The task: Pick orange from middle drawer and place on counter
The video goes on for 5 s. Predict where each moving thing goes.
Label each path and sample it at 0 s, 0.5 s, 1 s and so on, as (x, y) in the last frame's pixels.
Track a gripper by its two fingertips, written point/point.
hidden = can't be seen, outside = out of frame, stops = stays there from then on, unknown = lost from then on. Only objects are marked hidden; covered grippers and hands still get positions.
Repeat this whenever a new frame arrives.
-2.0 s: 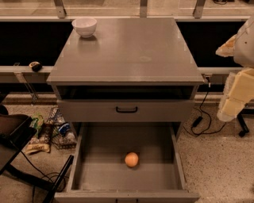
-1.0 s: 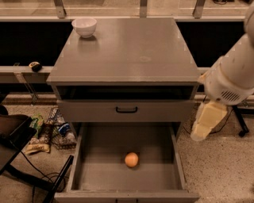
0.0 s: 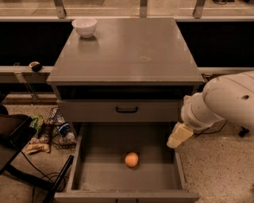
robot gripper with yellow fingers: (170, 145)/(185, 97) (168, 147)/(184, 100) (162, 159)/(181, 113) (153, 179)/(172, 135) (142, 187)/(163, 146) (133, 189)/(154, 151) (126, 185)/(144, 150) (125, 183)/(141, 150) (124, 182)/(138, 149) (123, 179)/(135, 149) (124, 175)/(134, 150)

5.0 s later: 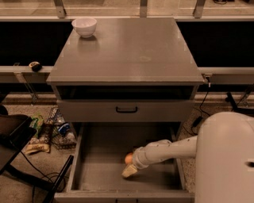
orange: (131, 159) (130, 161) (130, 161) (132, 158) (137, 151) (141, 138) (148, 123) (150, 102) (143, 81) (136, 69) (133, 65)
robot gripper with yellow fingers: (124, 175)/(134, 150) (124, 171)/(132, 154) (125, 170)/(132, 155) (127, 167)/(134, 152) (130, 160)/(139, 146) (134, 147)/(142, 132) (140, 132)/(149, 117) (140, 109)/(150, 96) (132, 88)/(143, 76) (125, 75)/(136, 63) (122, 71)/(133, 60)

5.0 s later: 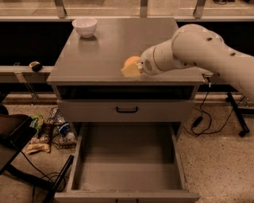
orange: (133, 65) (121, 56) (110, 46) (101, 51) (98, 53) (98, 53) (98, 53) (96, 52) (94, 52) (93, 52) (92, 53)
robot gripper with yellow fingers: (122, 71)/(133, 60) (111, 61)/(121, 51) (100, 51)/(110, 41) (92, 56)/(101, 46) (89, 58)/(98, 48) (89, 58)/(98, 48) (88, 60)/(99, 46) (86, 63)/(106, 42) (89, 64)/(114, 39) (95, 62)/(122, 37) (101, 61)/(129, 35)

